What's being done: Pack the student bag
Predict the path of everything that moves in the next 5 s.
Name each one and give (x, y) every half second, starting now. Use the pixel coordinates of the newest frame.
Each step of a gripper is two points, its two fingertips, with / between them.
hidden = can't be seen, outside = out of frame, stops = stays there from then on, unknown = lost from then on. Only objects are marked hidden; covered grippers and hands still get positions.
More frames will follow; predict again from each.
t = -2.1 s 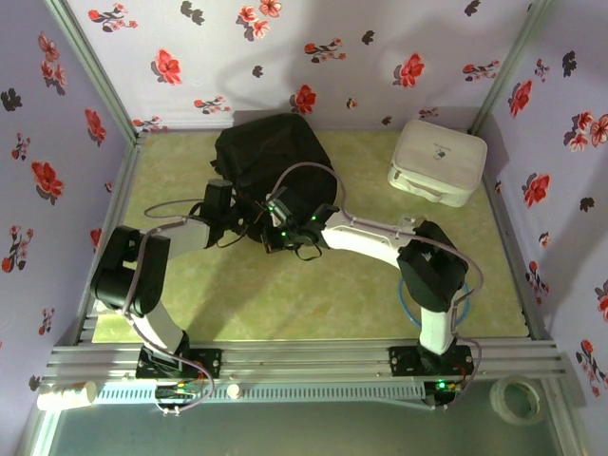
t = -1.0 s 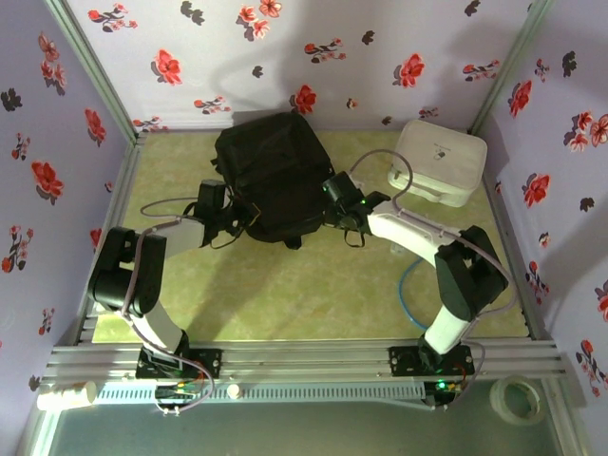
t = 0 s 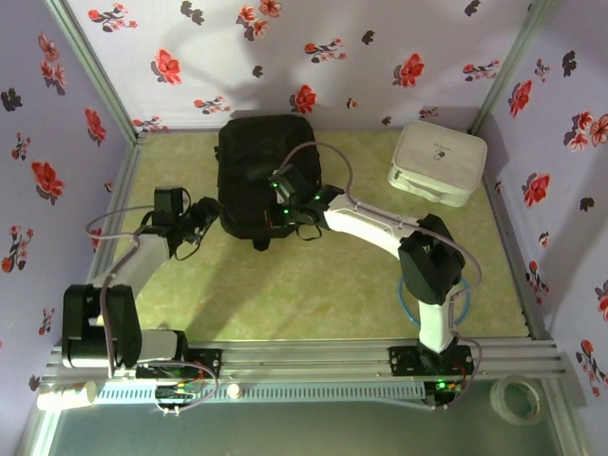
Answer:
black backpack: (268, 177) (265, 177) (266, 178) (269, 179) (270, 185) (267, 192) (278, 213) stops
robot's left gripper: (208, 225)/(219, 209) (233, 231)/(240, 214) (235, 223)/(236, 221) (239, 226)/(240, 225) (240, 235)/(241, 233) (241, 243)/(242, 242) (229, 272)/(242, 264) (249, 204)/(269, 198) (282, 194)/(292, 192) (287, 194)/(287, 194) (270, 191)/(270, 191)
robot's right gripper: (271, 218)/(271, 218) (264, 224)/(264, 224) (297, 230)/(297, 230) (323, 215)/(323, 215) (334, 208)/(334, 208) (335, 211)/(335, 211) (340, 232)/(352, 233) (333, 192)/(356, 198) (328, 201)/(349, 207) (327, 204)/(346, 211) (335, 206)/(335, 206)

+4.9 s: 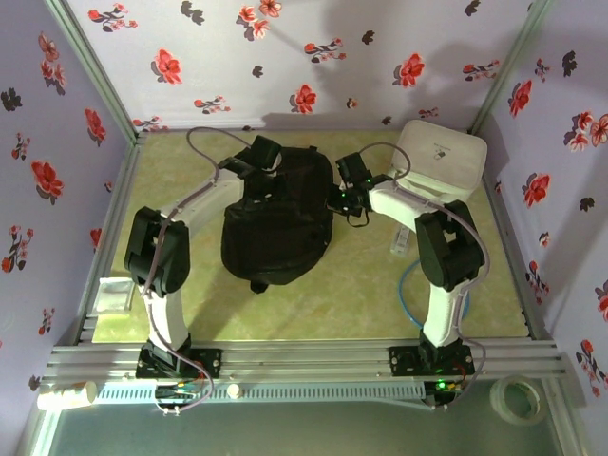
robot's left gripper: (281, 193)/(281, 193) (245, 196)/(245, 196) (231, 207)/(231, 207) (255, 195)/(255, 195) (259, 197)/(259, 197) (259, 198)/(259, 198) (259, 200)/(259, 200) (259, 199)/(259, 199) (241, 204)/(241, 204) (244, 215)/(249, 213) (214, 218)/(240, 207)
robot's right gripper: (331, 206)/(333, 207) (337, 200)/(337, 200) (322, 192)/(322, 192) (320, 190)/(336, 190) (285, 199)/(302, 204) (285, 201)/(302, 204) (286, 207)/(304, 217) (290, 204)/(292, 206) (303, 203)/(303, 203) (321, 195)/(342, 204) (391, 230)/(418, 238)

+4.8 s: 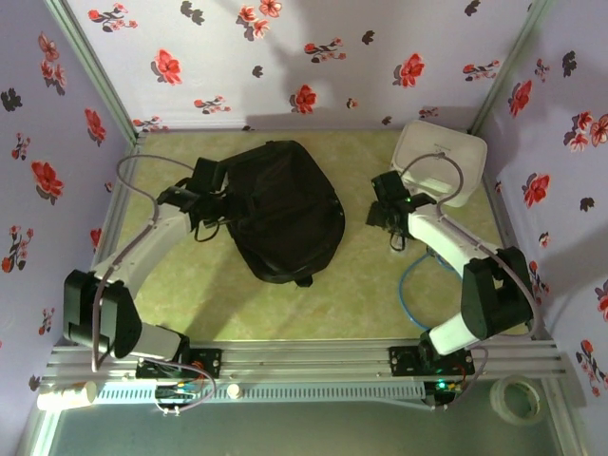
black backpack: (281, 210) (281, 210) (281, 210) (283, 210) (296, 206) stops
small clear plastic case: (402, 238) (402, 238) (400, 238) (379, 223) (373, 207) (364, 201) (355, 198) (351, 197) (328, 194) (314, 204) (306, 212)
robot's left gripper: (223, 215)/(246, 207) (211, 222)/(240, 210) (222, 232)/(250, 219) (274, 249)/(301, 242) (298, 237)/(326, 236) (258, 197)/(280, 194) (267, 197)/(278, 196) (272, 195)/(279, 194) (275, 189)/(275, 189) stops
robot's right gripper: (378, 218)/(406, 226) (389, 238)/(412, 246) (390, 240)/(404, 246) (374, 220)/(389, 226) (369, 207)/(384, 213) (360, 204)/(374, 209) (352, 202)/(364, 206) (350, 201)/(362, 205) (333, 199)/(345, 201) (312, 216)/(323, 213) (312, 223)/(324, 218)

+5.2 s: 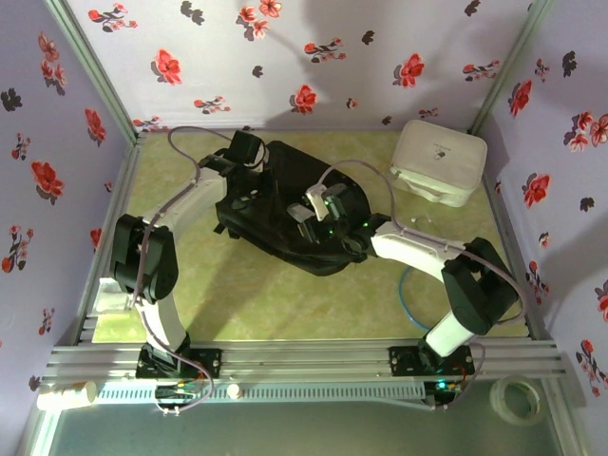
small clear plastic case: (302, 214) (298, 207) (293, 200) (294, 204) (293, 202) hidden hidden hidden hidden hidden hidden
robot's left gripper: (273, 190)/(273, 190) (272, 190)/(272, 190) (267, 189)/(267, 189) (267, 189)/(267, 189) (268, 189)/(268, 189) (266, 190)/(266, 190) (252, 193)/(264, 189) (213, 226)/(229, 213) (207, 234)/(225, 218) stops
robot's right gripper: (304, 225)/(315, 218) (301, 220)/(312, 212) (289, 211)/(304, 203) (305, 207)/(321, 207) (296, 206)/(300, 206) (284, 201)/(287, 202) (297, 194)/(311, 194) (268, 222)/(279, 212) (262, 221)/(269, 212) (261, 225)/(268, 216) (264, 220)/(264, 220)

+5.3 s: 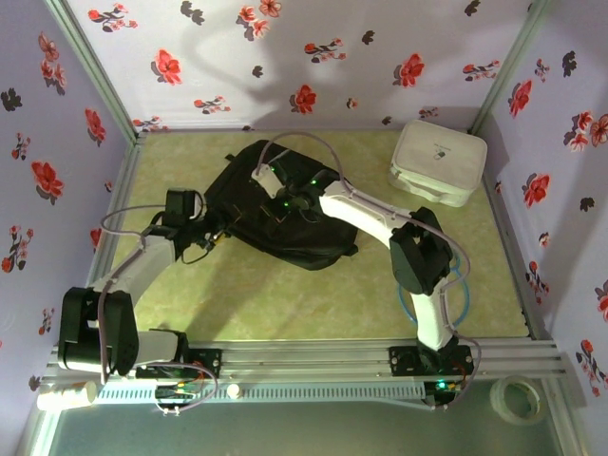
black backpack: (284, 204) (286, 204) (287, 203) (289, 200) (293, 194) (298, 186) stops
robot's left gripper: (224, 233)/(238, 215) (257, 234)/(267, 221) (265, 223)/(265, 223) (265, 224)/(265, 224) (269, 201)/(271, 199) (218, 186)/(243, 172) (148, 237)/(182, 222) (154, 229)/(189, 222) (165, 217)/(199, 214) (167, 210)/(200, 208) (165, 211)/(198, 208)
robot's right gripper: (267, 207)/(267, 207) (273, 202)/(273, 202) (293, 185)/(293, 185) (311, 162)/(311, 162) (324, 160)/(334, 160) (345, 154)/(382, 153) (431, 214)/(465, 225) (424, 215)/(457, 226) (411, 208)/(444, 215) stops

